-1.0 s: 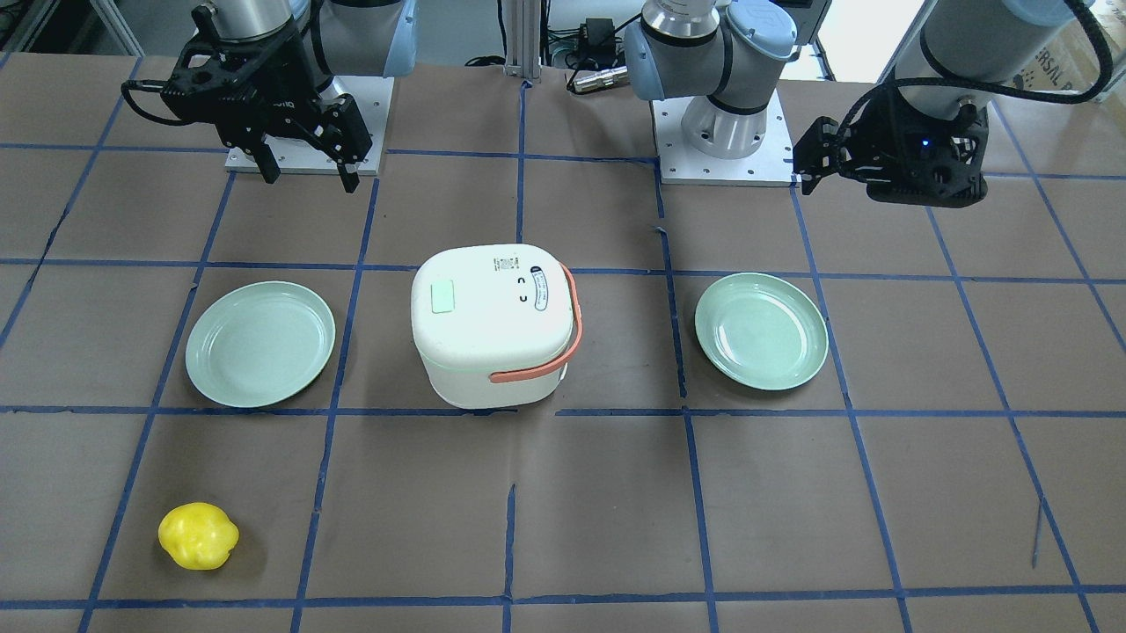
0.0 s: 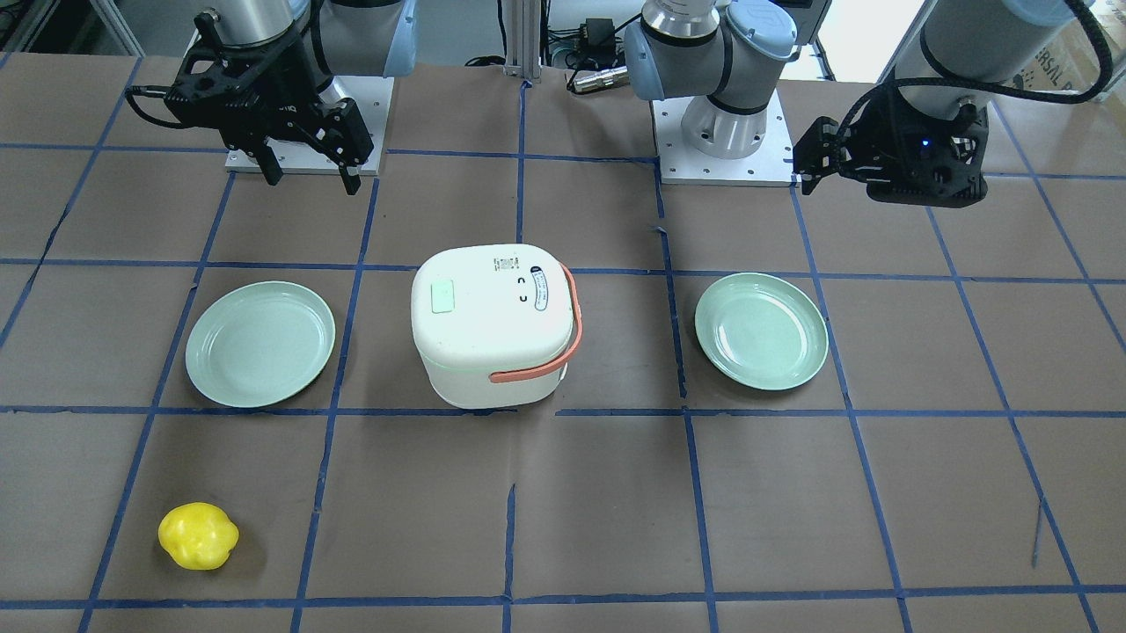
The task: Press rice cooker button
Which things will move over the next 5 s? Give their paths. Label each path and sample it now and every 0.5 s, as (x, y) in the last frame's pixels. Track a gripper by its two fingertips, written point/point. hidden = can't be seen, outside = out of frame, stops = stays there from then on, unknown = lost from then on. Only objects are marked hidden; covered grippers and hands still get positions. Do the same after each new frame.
white rice cooker lid: (493, 302) (493, 302) (493, 302) (493, 302) (493, 302) (493, 302) (493, 302) (493, 302) (493, 302) (494, 301) (517, 267)
robot's right gripper: (348, 192)/(275, 183) (348, 199)/(274, 190) (368, 195)/(295, 190) (413, 220)/(363, 220) (428, 263)/(427, 263) (434, 285)/(434, 285) (436, 287)/(436, 287) (437, 291)/(437, 291) (438, 293)/(438, 293) (438, 292)/(437, 292) (430, 259)/(385, 260)

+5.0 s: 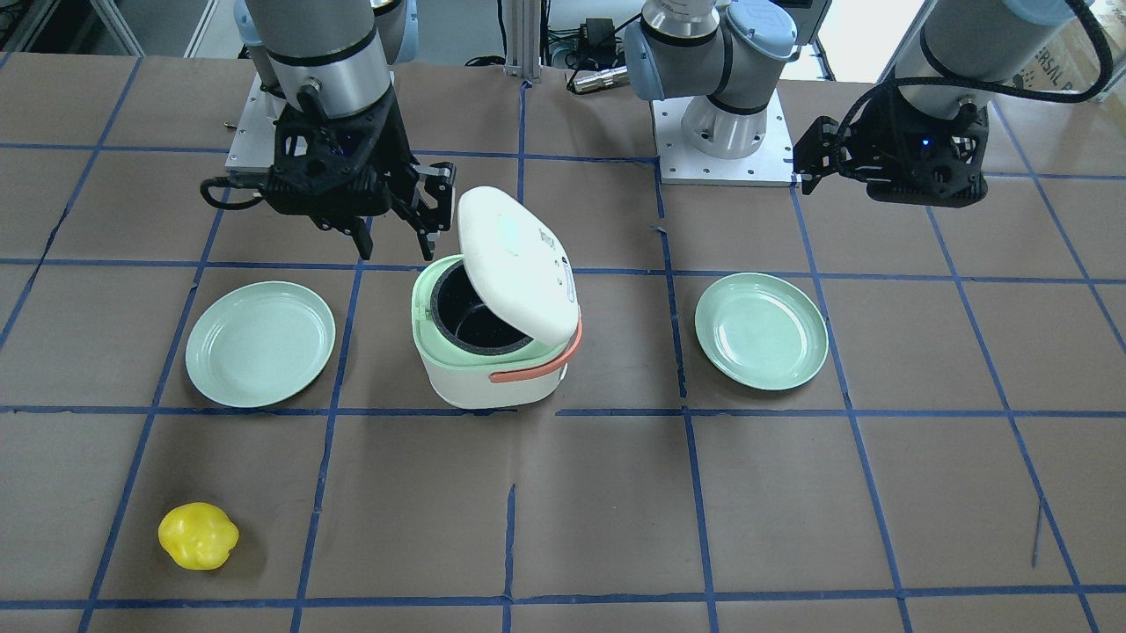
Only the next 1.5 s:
white rice cooker lid: (519, 264) (536, 259) (554, 254) (563, 251)
robot's right gripper: (426, 255)/(375, 255) (390, 222)/(294, 220) (379, 208)/(289, 208) (378, 205)/(289, 205)

